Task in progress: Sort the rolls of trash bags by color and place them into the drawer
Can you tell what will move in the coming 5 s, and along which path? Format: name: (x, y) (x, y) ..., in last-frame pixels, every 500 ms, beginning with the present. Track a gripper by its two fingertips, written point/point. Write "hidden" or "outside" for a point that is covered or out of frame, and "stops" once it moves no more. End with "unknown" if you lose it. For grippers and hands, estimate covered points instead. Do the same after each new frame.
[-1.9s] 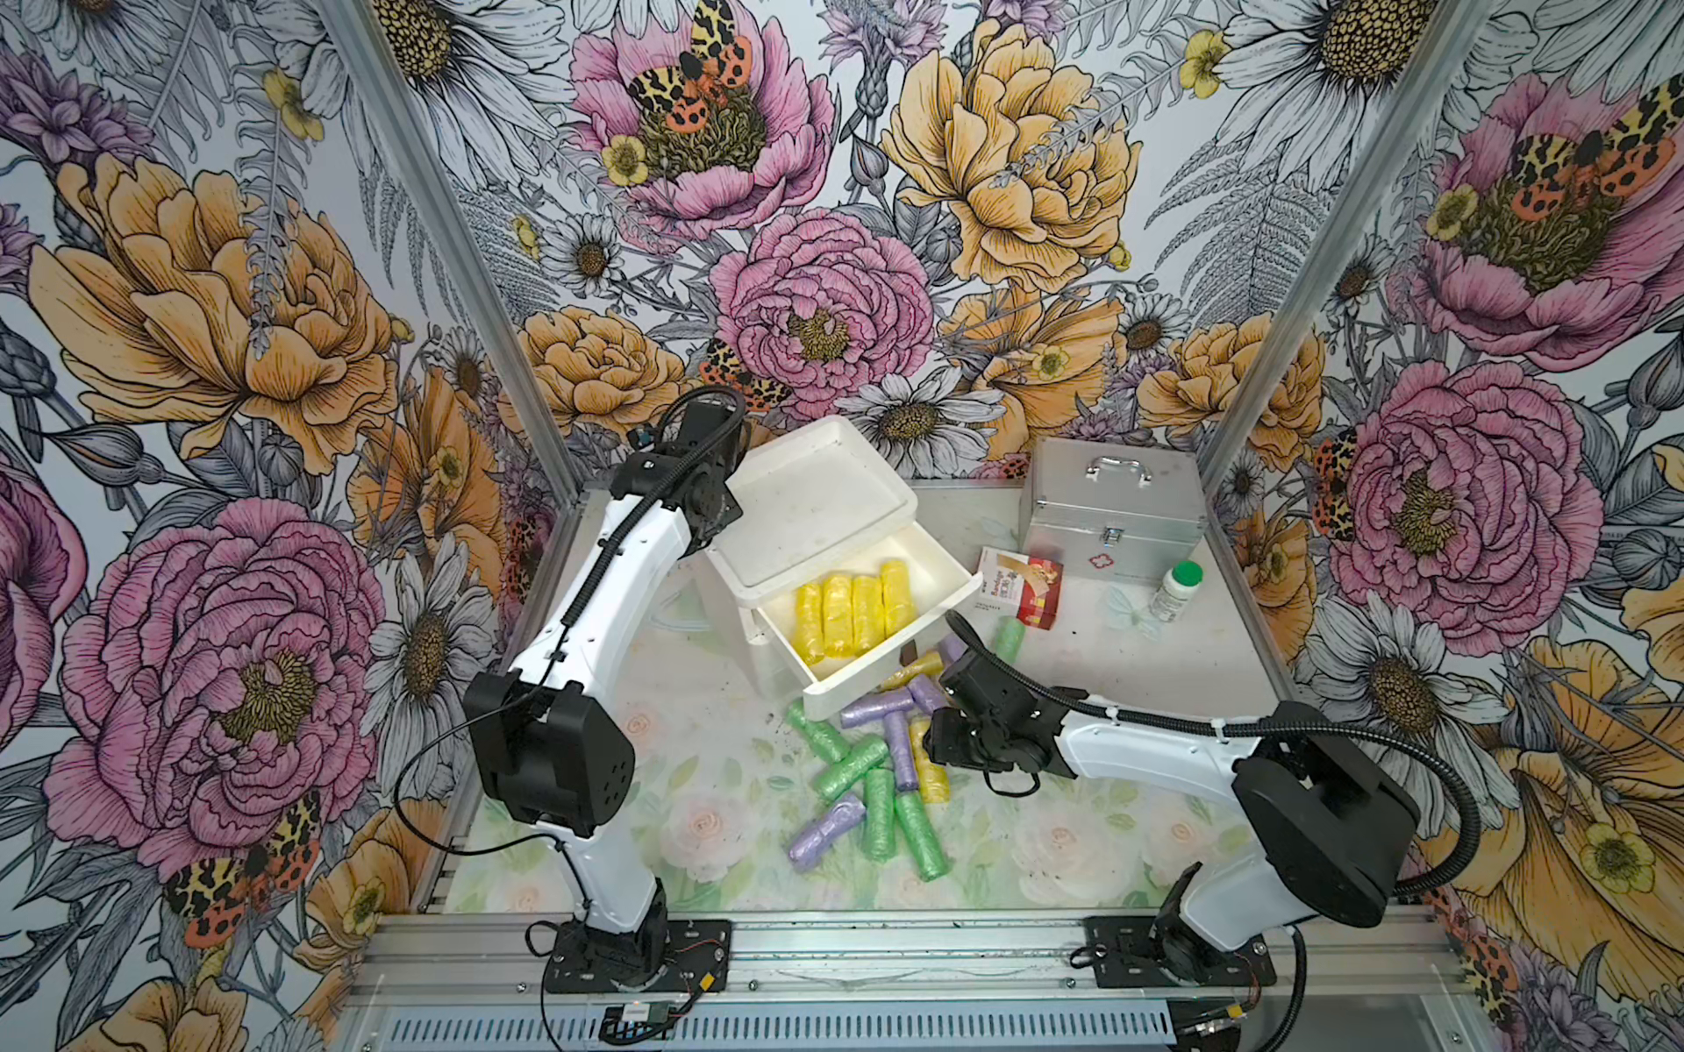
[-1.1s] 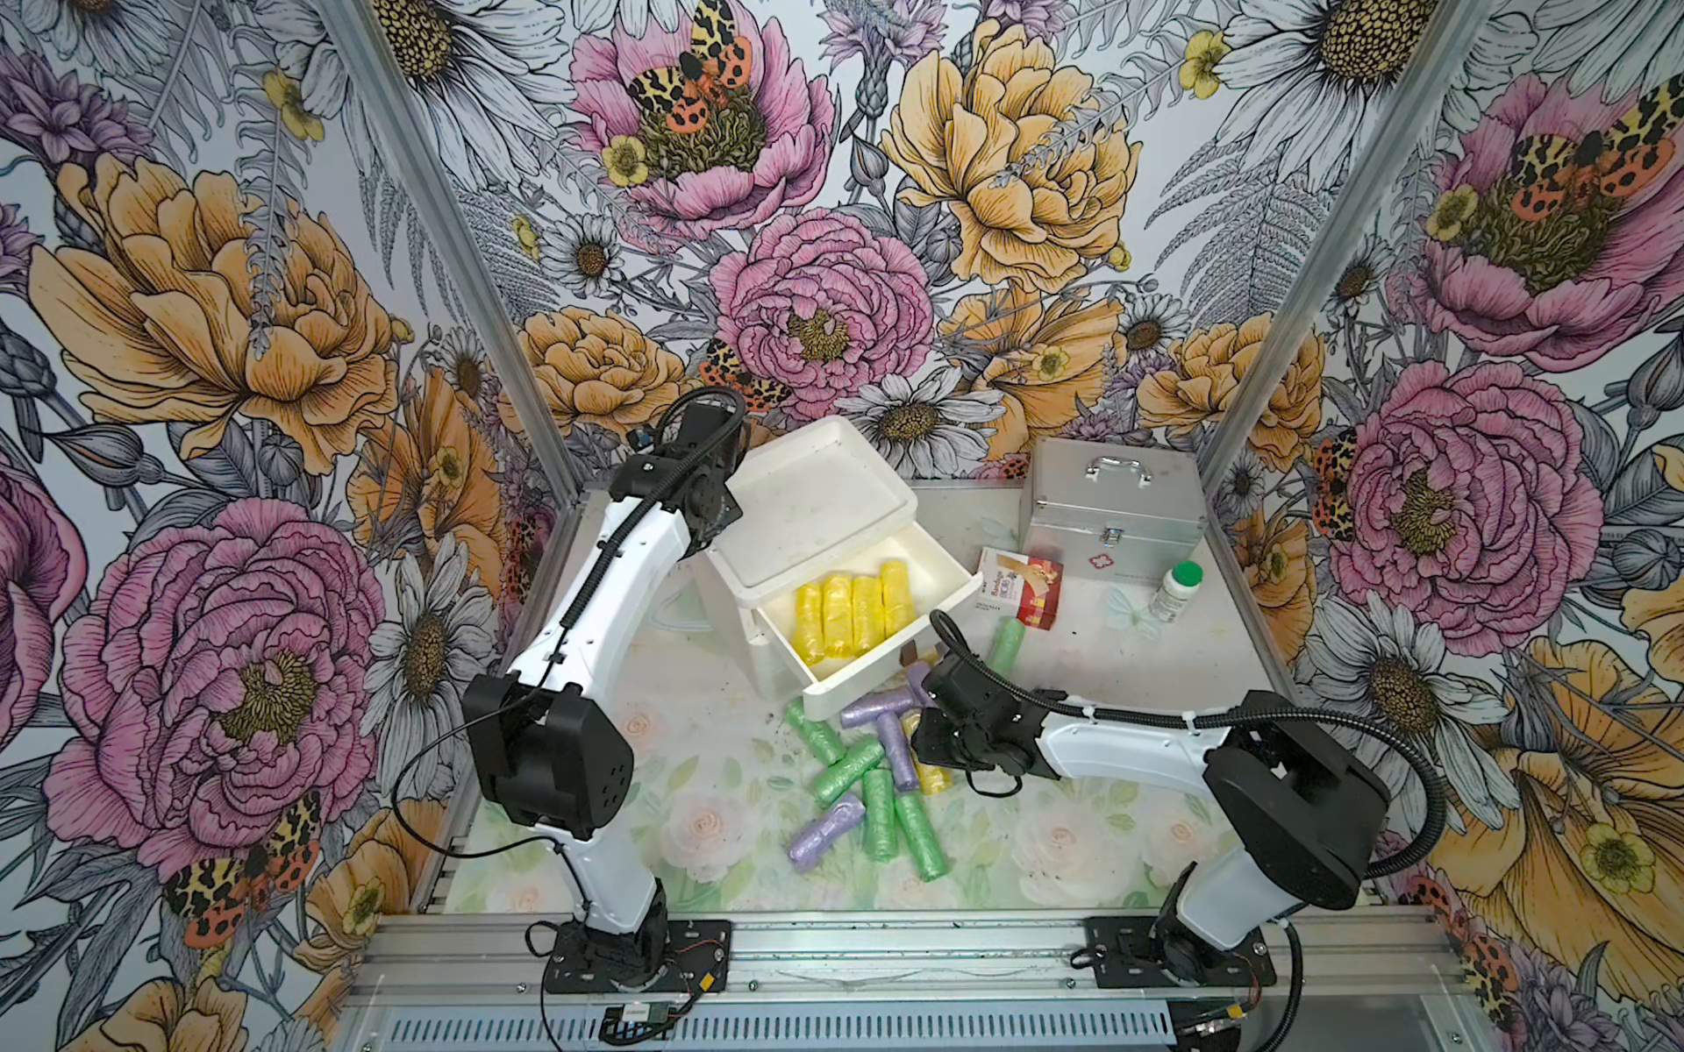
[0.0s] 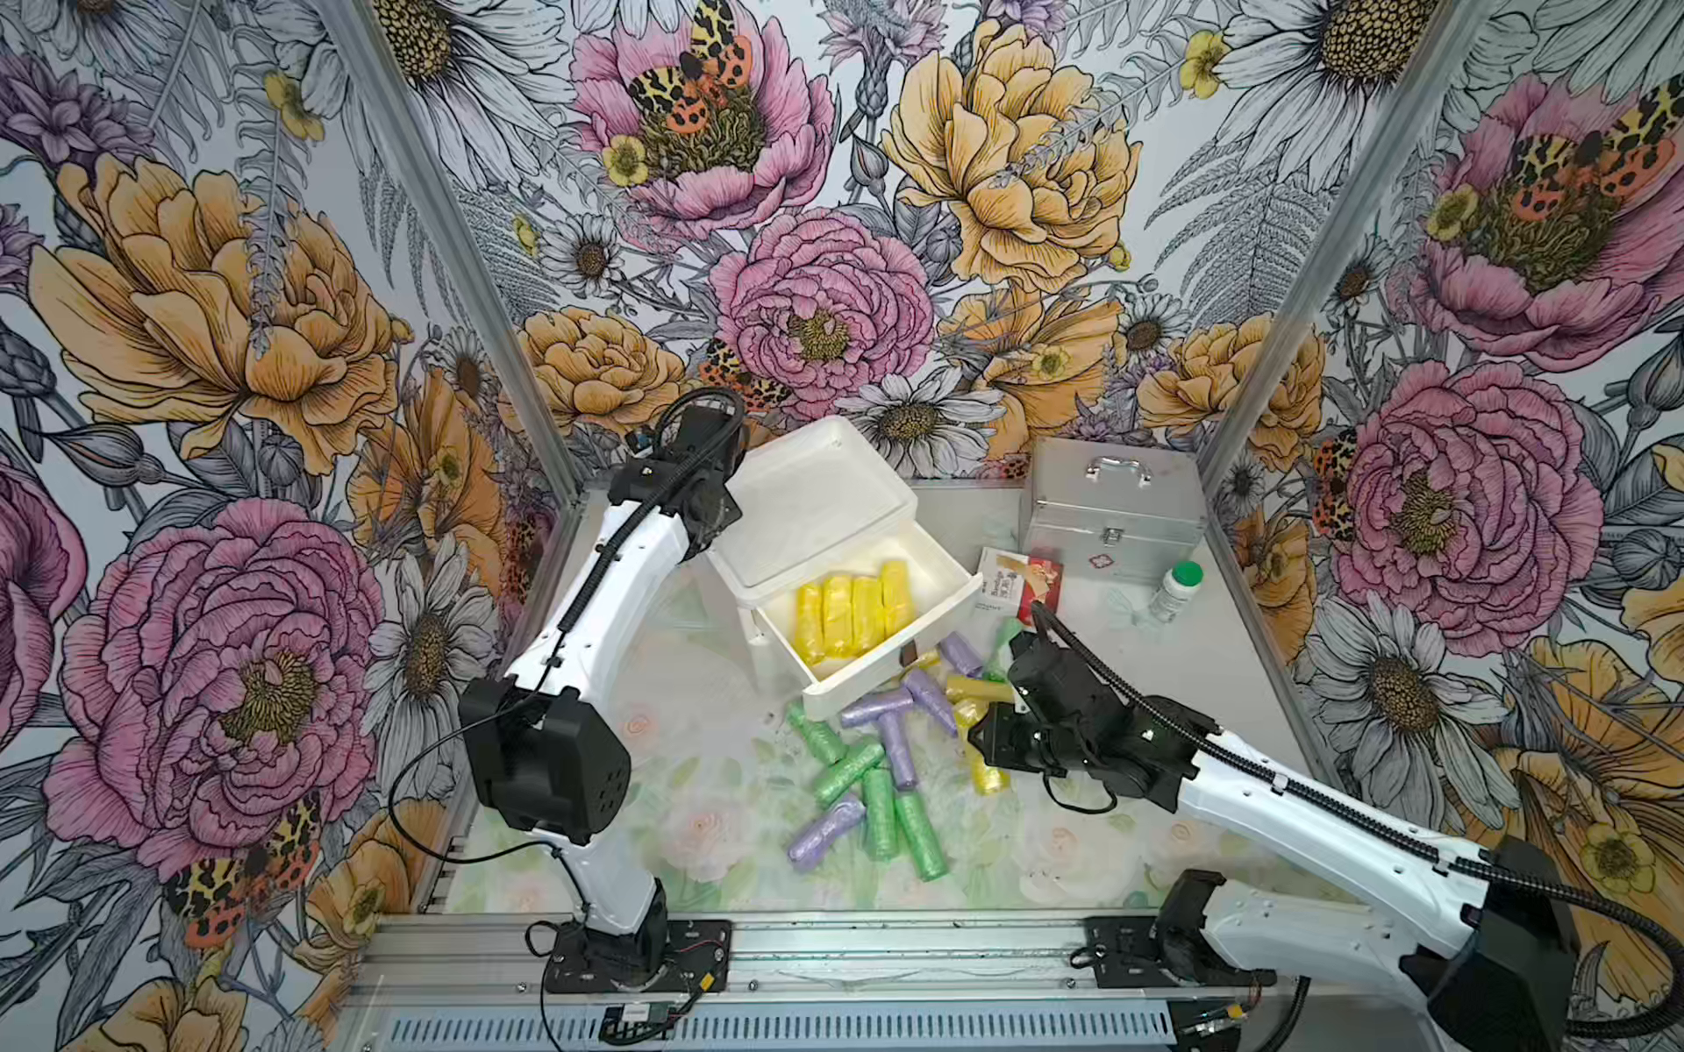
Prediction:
yellow trash bag roll: (979, 747) (997, 702) (966, 625) (942, 567) (932, 554) (928, 567) stops
robot's right gripper: (971, 736)/(980, 738) (986, 691)/(996, 693) (960, 600)/(970, 603) (943, 539)/(952, 546) (921, 544)/(930, 551) (899, 548)/(931, 567) (1003, 577)/(1036, 591) (1022, 684)/(1042, 706) (986, 680)/(1000, 701) stops

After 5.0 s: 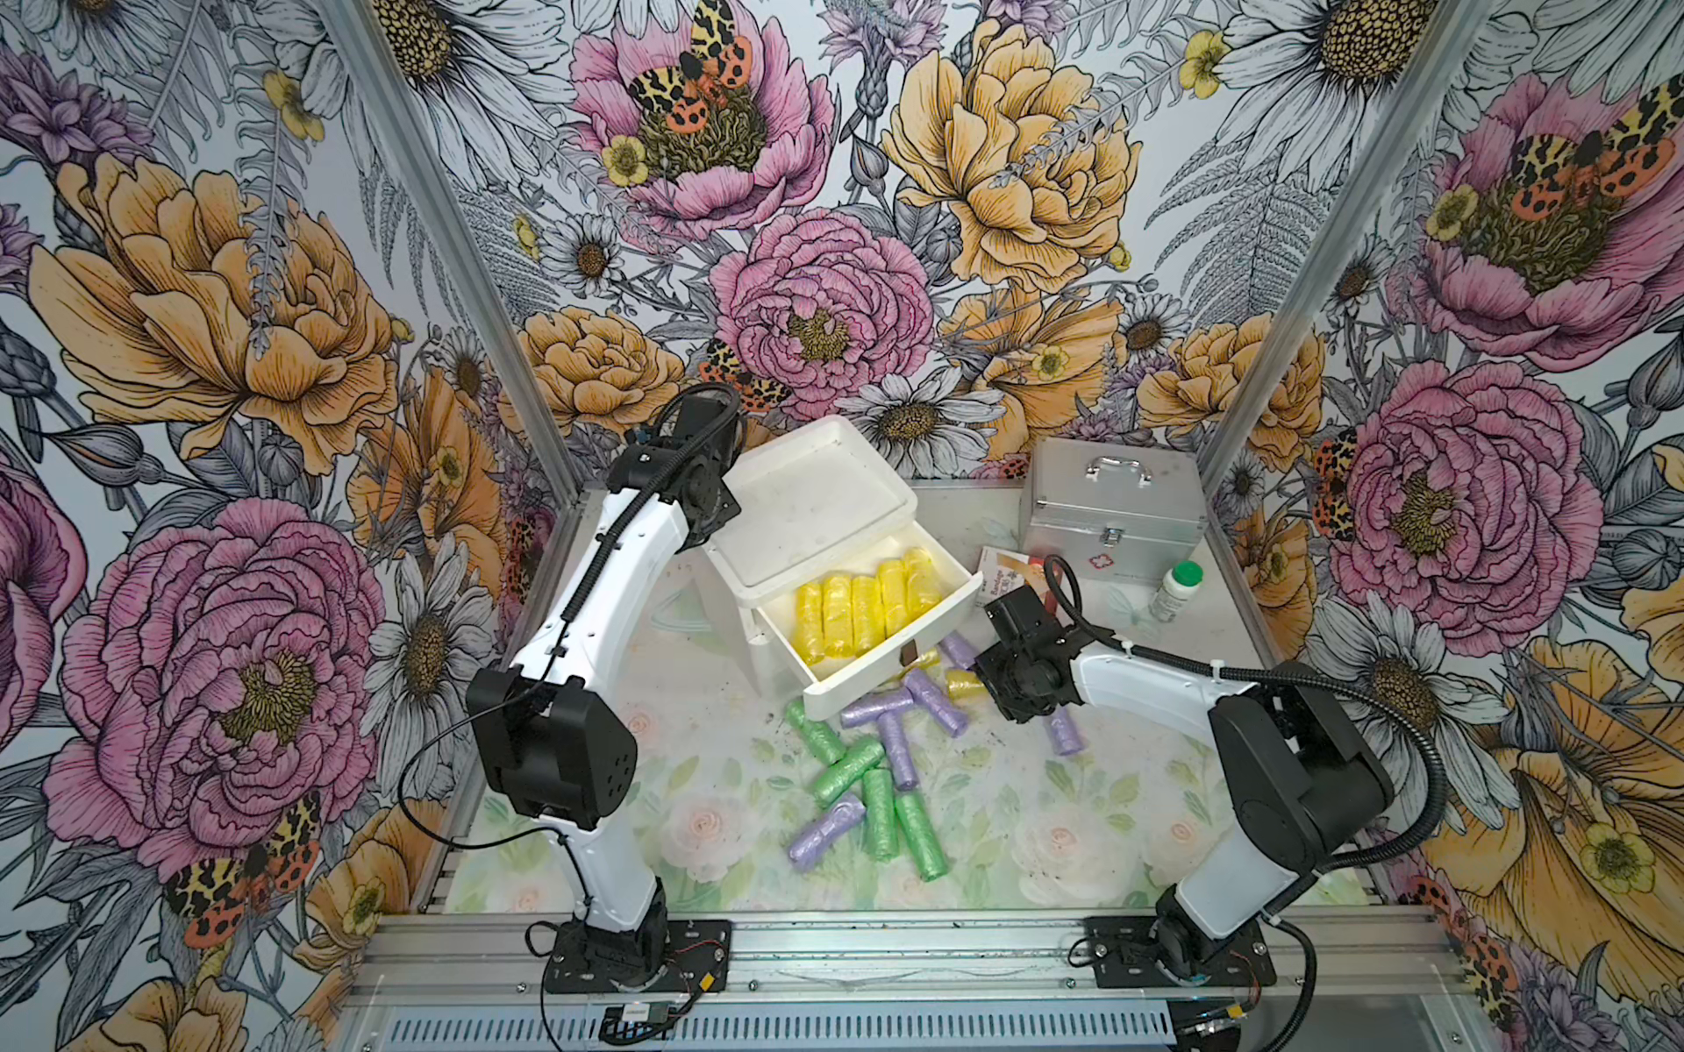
yellow trash bag roll: (984, 686) (989, 685) (1004, 671) (1024, 644) (937, 523) (871, 565) (863, 586) (866, 583) (868, 575) (865, 567) (860, 560)
robot's right gripper: (983, 673)/(999, 697) (989, 676)/(993, 681) (1016, 663)/(1020, 669) (1033, 636)/(1038, 641) (939, 517)/(945, 521) (870, 558)/(877, 560) (869, 559)/(899, 571) (989, 575)/(1020, 596) (974, 650)/(999, 675) (941, 635)/(962, 660) (913, 644)/(933, 670)

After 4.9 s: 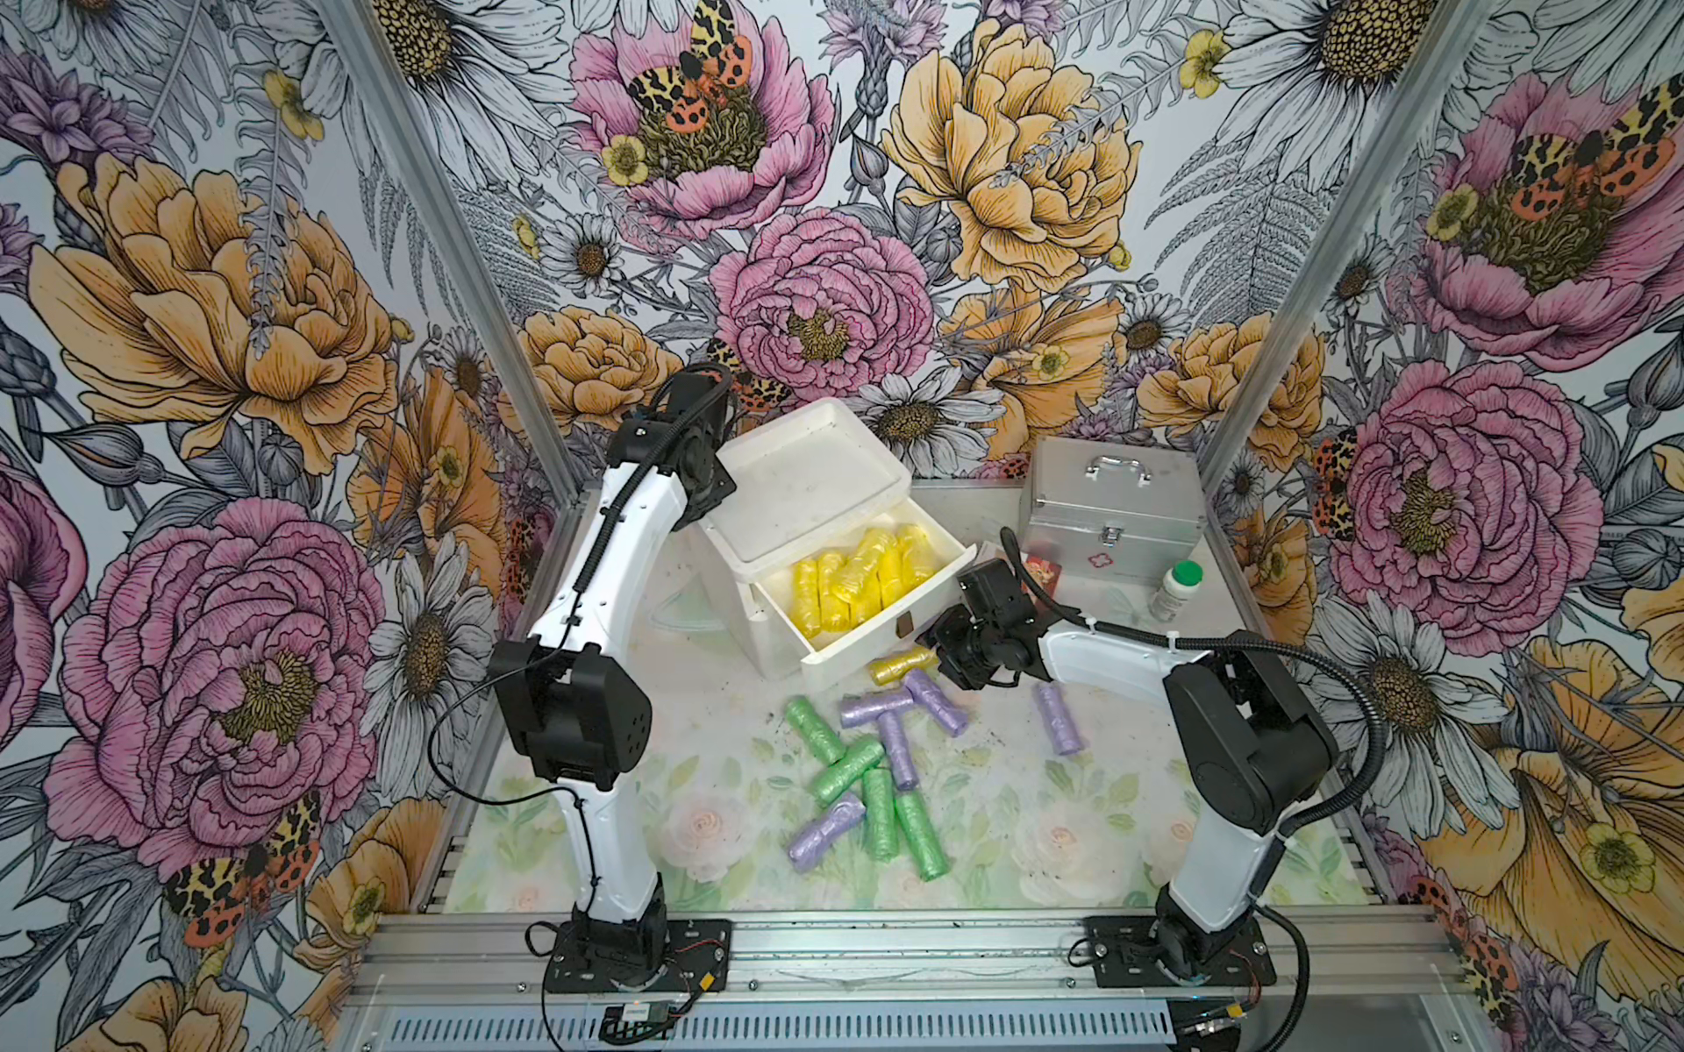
yellow trash bag roll: (905, 665) (905, 665) (920, 674) (945, 673) (970, 640) (940, 573) (917, 571) (900, 576) stops
robot's right gripper: (918, 641)/(938, 666) (915, 646)/(932, 670) (924, 652)/(931, 661) (956, 652)/(962, 660) (997, 638)/(1003, 647) (931, 511)/(941, 521) (905, 544)/(926, 559) (929, 533)/(946, 546) (971, 626)/(972, 626) (939, 626)/(939, 626) (927, 618)/(928, 618)

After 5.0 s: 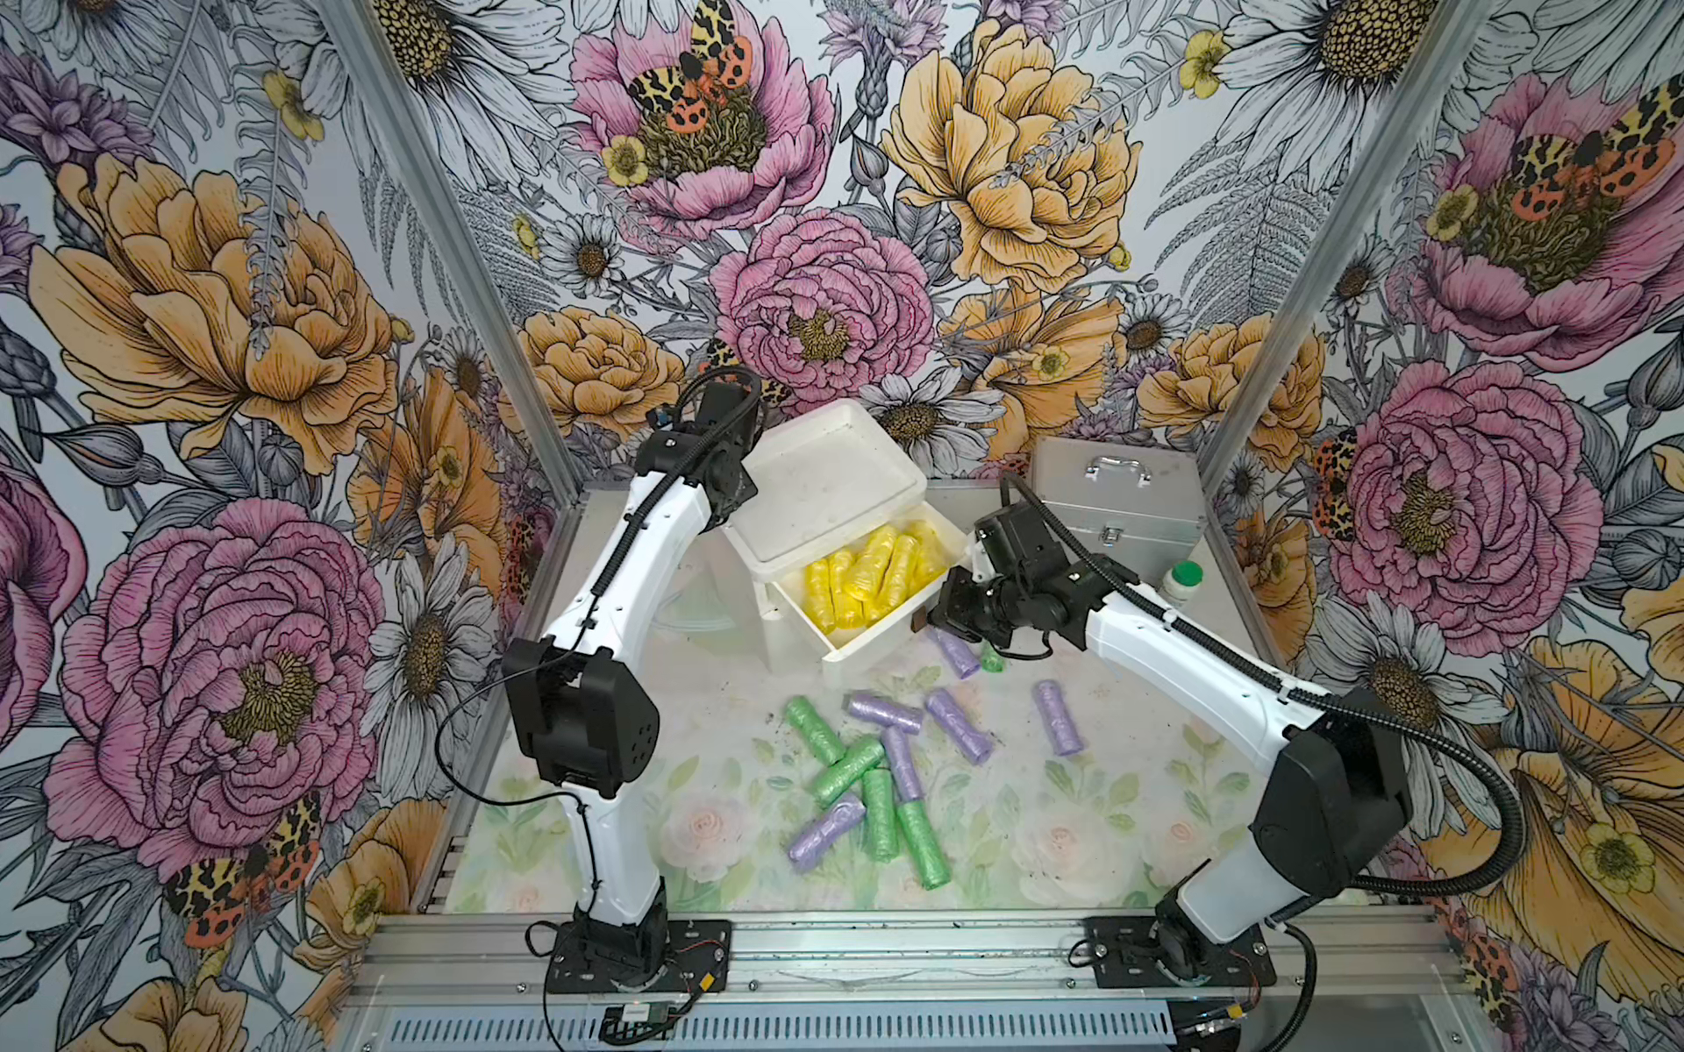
white drawer with brown handle: (866, 579) (852, 563) (829, 526) stops
white drawer with brown handle: hidden hidden (824, 555) (824, 555) (824, 555) (824, 555) (824, 555) (824, 555) (824, 555) (845, 579) (866, 604)
robot's right gripper: (927, 618)/(928, 618) (913, 609)/(913, 610) (864, 579)/(864, 579) (876, 547)/(877, 547) (894, 566)/(913, 580) (878, 593)/(895, 609) (861, 587)/(871, 601) (861, 584)/(866, 596) (864, 587)/(864, 587) (898, 620)/(898, 620) (923, 652)/(923, 652)

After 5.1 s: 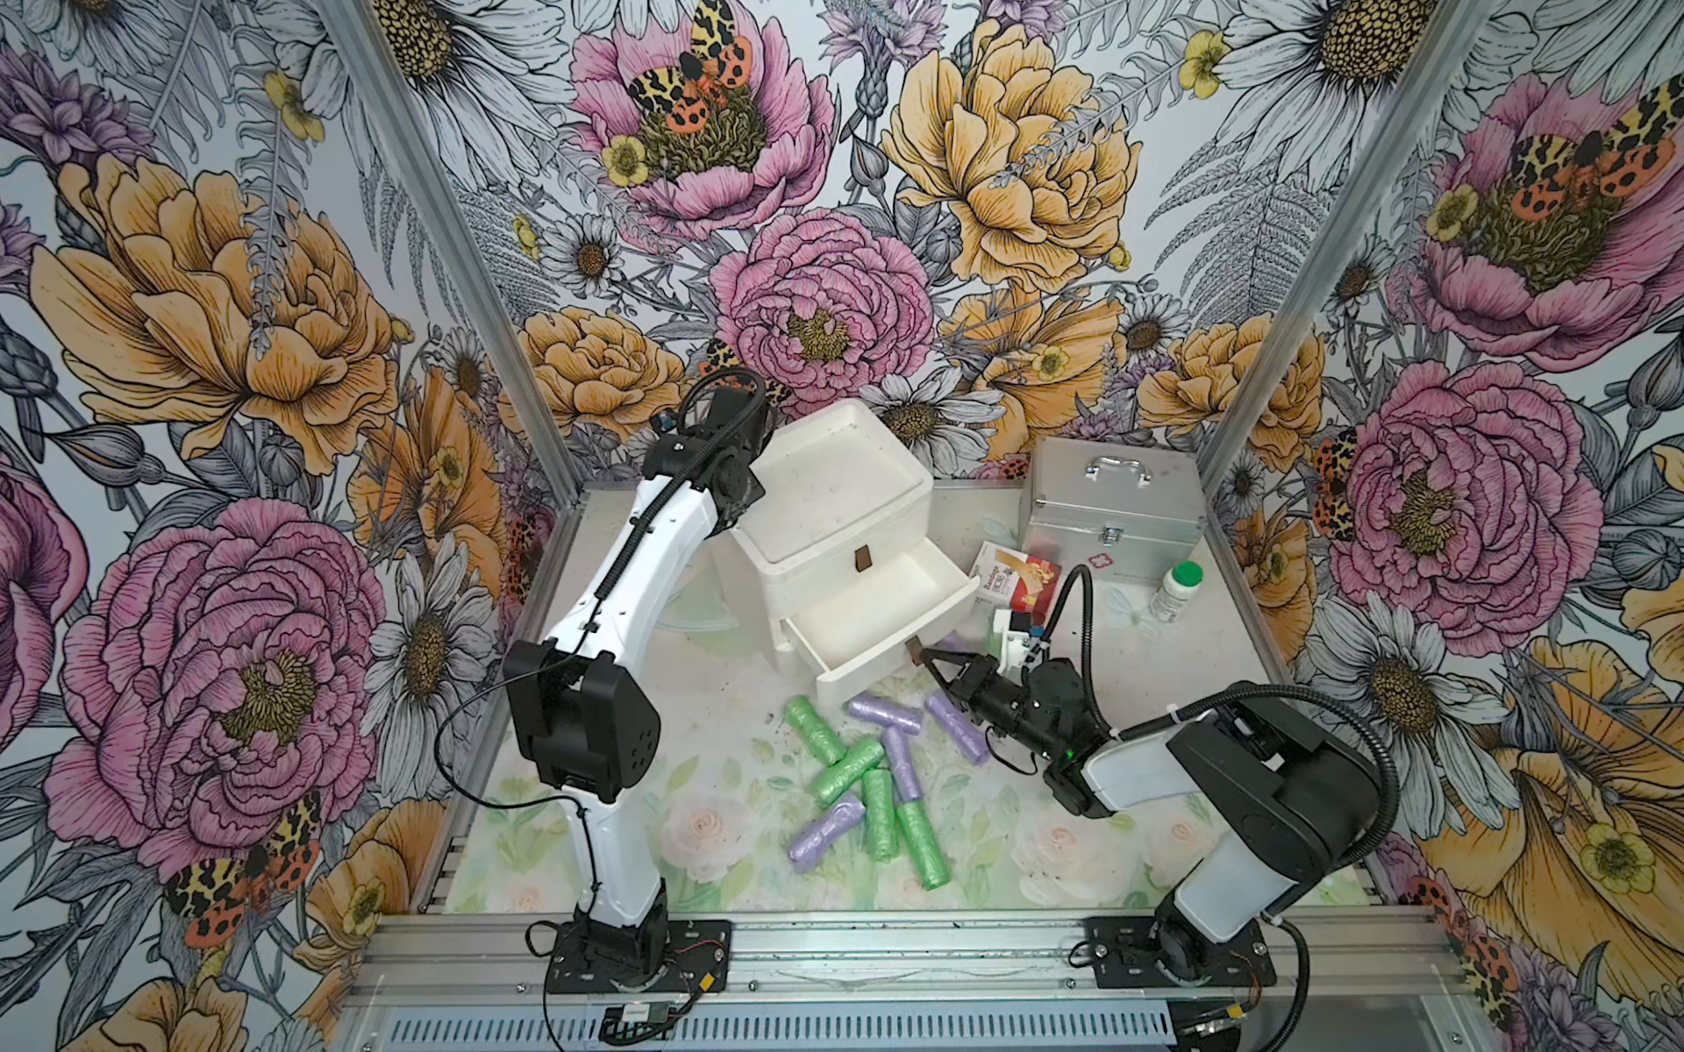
purple trash bag roll: hidden hidden (1058, 718) (1058, 715) (1058, 711) (1019, 632) (946, 573) (906, 586) (858, 597) stops
robot's right gripper: (924, 654)/(924, 654) (938, 664)/(951, 675) (1025, 669)/(1076, 686) (1032, 706)/(1079, 716) (1047, 717)/(1068, 721) (1013, 606)/(1027, 616) (935, 558)/(947, 573) (898, 571)/(917, 596) (909, 561)/(947, 580) (949, 677)/(995, 675) (943, 719)/(980, 712)

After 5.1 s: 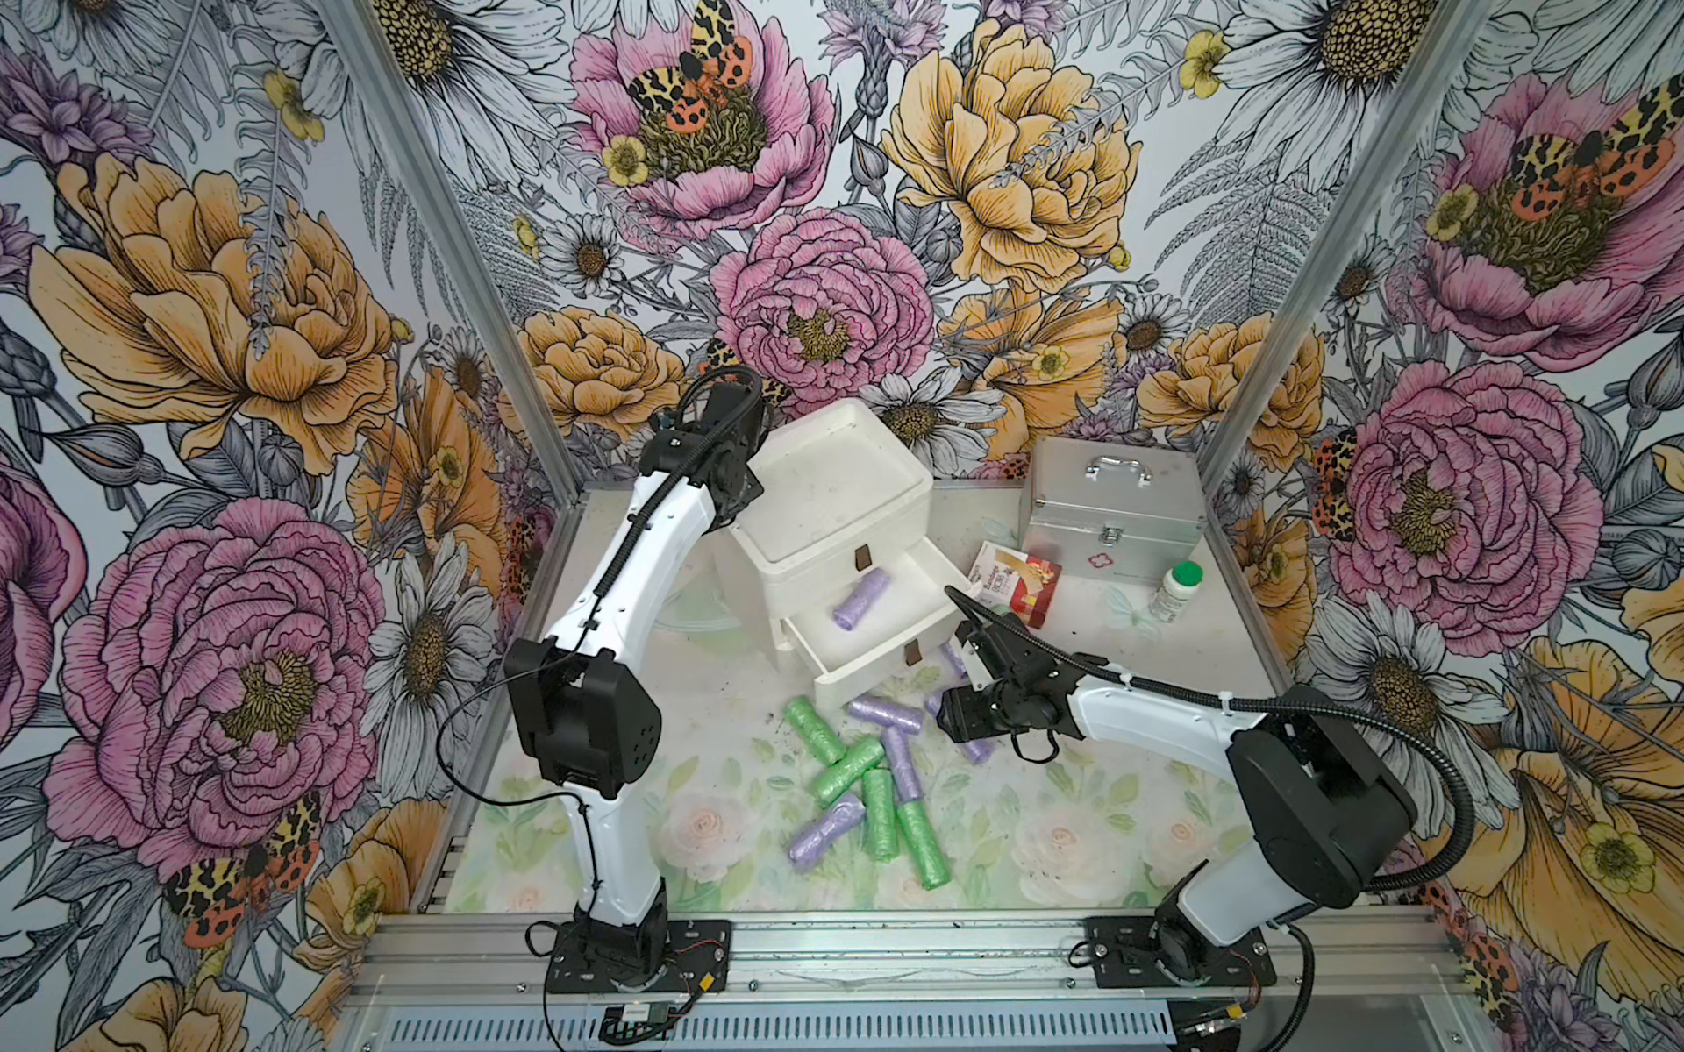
purple trash bag roll: (958, 726) (966, 727) (987, 657) (975, 603) (938, 591) (908, 593) (890, 608) stops
robot's right gripper: (939, 722)/(973, 715) (950, 728)/(969, 724) (971, 676)/(989, 675) (959, 567)/(975, 579) (918, 582)/(932, 597) (899, 576)/(915, 595) (893, 569)/(925, 591) (917, 707)/(952, 704) (890, 765)/(924, 755) (890, 760)/(916, 752) (894, 736)/(914, 732)

